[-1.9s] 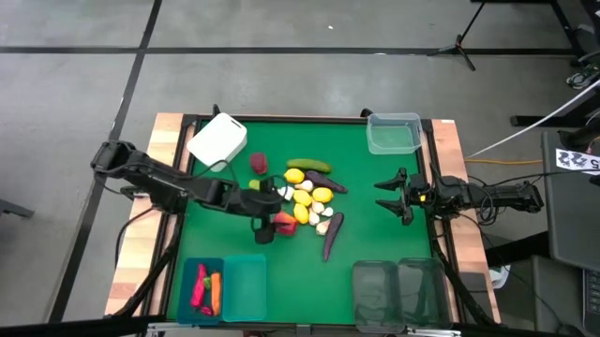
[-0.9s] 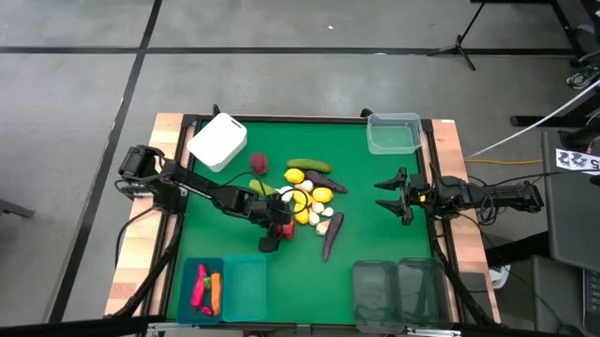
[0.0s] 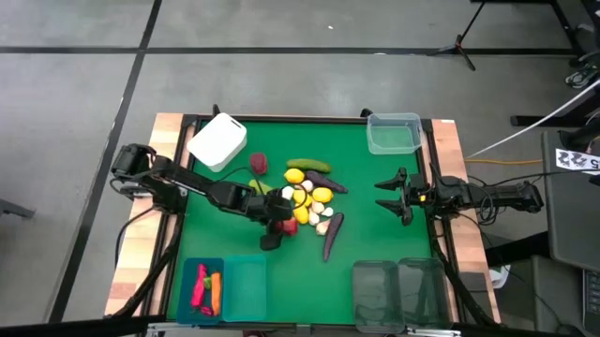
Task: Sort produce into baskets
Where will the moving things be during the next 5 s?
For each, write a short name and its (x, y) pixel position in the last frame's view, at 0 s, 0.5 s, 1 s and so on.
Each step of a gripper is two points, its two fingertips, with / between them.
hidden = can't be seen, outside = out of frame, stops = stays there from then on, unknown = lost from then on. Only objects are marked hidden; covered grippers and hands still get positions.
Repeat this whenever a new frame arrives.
red and orange bell pepper: (284, 225) (267, 255) (252, 283) (246, 293) stops
robot's left gripper: (292, 217)/(291, 236) (279, 245)/(278, 264) (256, 273)/(258, 294) (250, 283)/(254, 303) (250, 281)/(254, 302) (250, 279)/(256, 301) (276, 234)/(288, 250) (269, 181)/(287, 190) (253, 162)/(273, 166) (253, 163)/(272, 163) (256, 160)/(271, 161)

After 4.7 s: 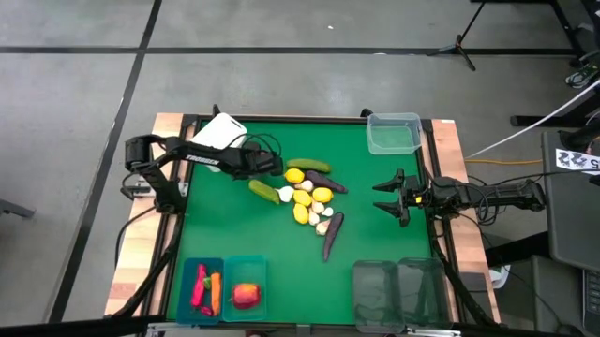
robot's left gripper: (253, 164)/(271, 164) (258, 160)/(269, 161) (276, 162)/(281, 164) (281, 150)/(290, 157) (269, 148)/(281, 162) (263, 150)/(274, 164) (263, 158)/(272, 170) (266, 164)/(274, 174) (271, 177)/(278, 190) (257, 242)/(266, 257) (243, 271)/(250, 287)

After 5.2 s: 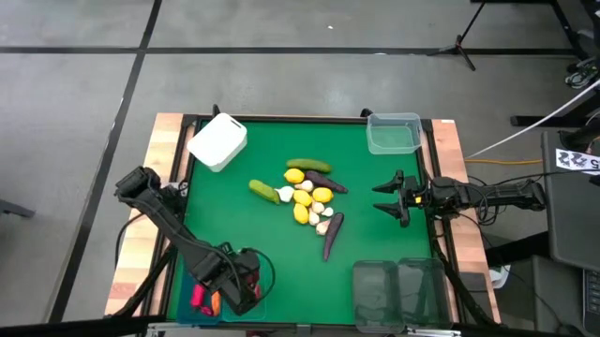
light green cucumber: (264, 192) (264, 192) (264, 192) (264, 192) (265, 192) (265, 192) (267, 193) (263, 180) (254, 158) (246, 136) (285, 148)
robot's left gripper: (239, 271)/(247, 288) (238, 260)/(249, 282) (252, 223)/(259, 245) (271, 167)/(273, 189) (274, 174)/(272, 194) (264, 184)/(262, 202) (261, 188)/(262, 200) (272, 190)/(274, 199) (240, 145)/(248, 151) (243, 139)/(251, 143) (293, 149)/(298, 157)
robot's right gripper: (374, 205)/(373, 190) (374, 205)/(373, 190) (374, 205)/(373, 190) (374, 205)/(373, 190) (373, 202)/(373, 188) (373, 201)/(373, 187) (373, 200)/(373, 186) (373, 200)/(373, 186) (373, 201)/(373, 187) (373, 200)/(373, 186) (378, 185)/(379, 171)

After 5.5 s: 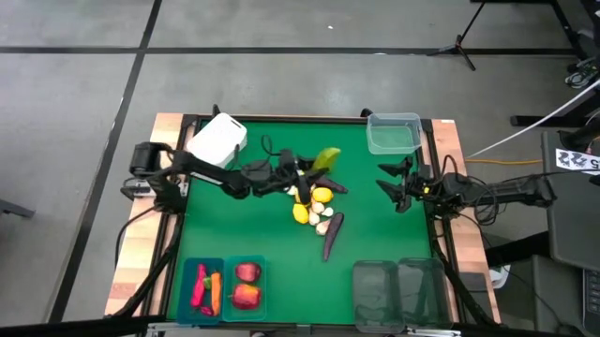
light green cucumber: (324, 161) (334, 168) (332, 172) (330, 175) (330, 181) (330, 183) (331, 185) (331, 186) (331, 188) (366, 201) (412, 256)
robot's left gripper: (325, 161)/(329, 169) (336, 168)/(339, 177) (336, 172)/(339, 181) (336, 174)/(339, 183) (336, 178)/(338, 188) (336, 183)/(338, 194) (336, 183)/(338, 194) (336, 184)/(338, 194) (334, 191)/(335, 208) (330, 198)/(331, 215) (329, 199)/(331, 216)
robot's right gripper: (377, 181)/(379, 167) (360, 177)/(364, 160) (336, 185)/(338, 166) (333, 182)/(336, 162) (332, 188)/(334, 168) (327, 186)/(329, 167) (327, 190)/(328, 171) (327, 186)/(328, 177) (328, 187)/(328, 177) (360, 201)/(358, 193) (402, 257)/(398, 250)

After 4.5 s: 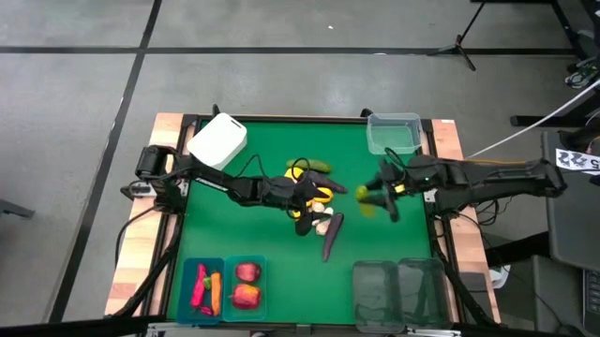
light green cucumber: (366, 201) (412, 256) (422, 282) (425, 289) (421, 294) (414, 300) stops
dark green cucumber: (308, 166) (308, 166) (308, 166) (308, 166) (308, 166) (308, 166) (308, 166) (308, 166) (309, 165) (314, 161) (329, 146)
robot's left gripper: (330, 198)/(331, 215) (329, 199)/(331, 216) (329, 199)/(330, 216) (329, 199)/(330, 216) (329, 199)/(330, 216) (328, 181)/(331, 197) (312, 144)/(315, 158) (308, 155)/(311, 169) (305, 162)/(307, 173) (309, 161)/(311, 168) (321, 142)/(323, 150)
robot's right gripper: (360, 201)/(358, 193) (402, 257)/(398, 250) (413, 282)/(413, 275) (411, 284)/(415, 279) (418, 289)/(423, 280) (421, 303)/(424, 293) (416, 297)/(417, 286) (414, 293)/(415, 282) (412, 290)/(413, 279) (403, 280)/(404, 269) (388, 228)/(392, 214)

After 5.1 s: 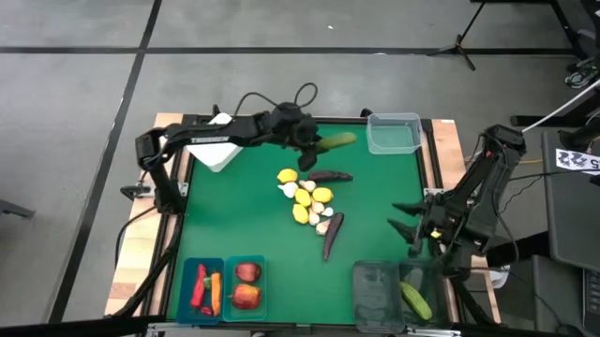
dark green cucumber: (333, 142) (351, 173) (354, 181) (357, 189) (360, 192) (366, 194) (376, 206) (396, 249) (421, 284) stops
robot's left gripper: (325, 143)/(328, 151) (345, 169)/(344, 181) (351, 177)/(349, 189) (354, 185)/(352, 198) (357, 186)/(355, 199) (354, 190)/(352, 202) (343, 202)/(340, 213) (330, 189)/(329, 200) (330, 188)/(330, 198) (331, 191)/(329, 202) (330, 159)/(331, 170)
robot's right gripper: (388, 219)/(393, 205) (374, 193)/(385, 179) (366, 210)/(374, 186) (352, 206)/(360, 178) (352, 200)/(358, 180) (354, 199)/(357, 188) (366, 201)/(370, 191) (390, 259)/(390, 249) (418, 291)/(419, 283) (421, 293)/(426, 278) (419, 291)/(425, 275)

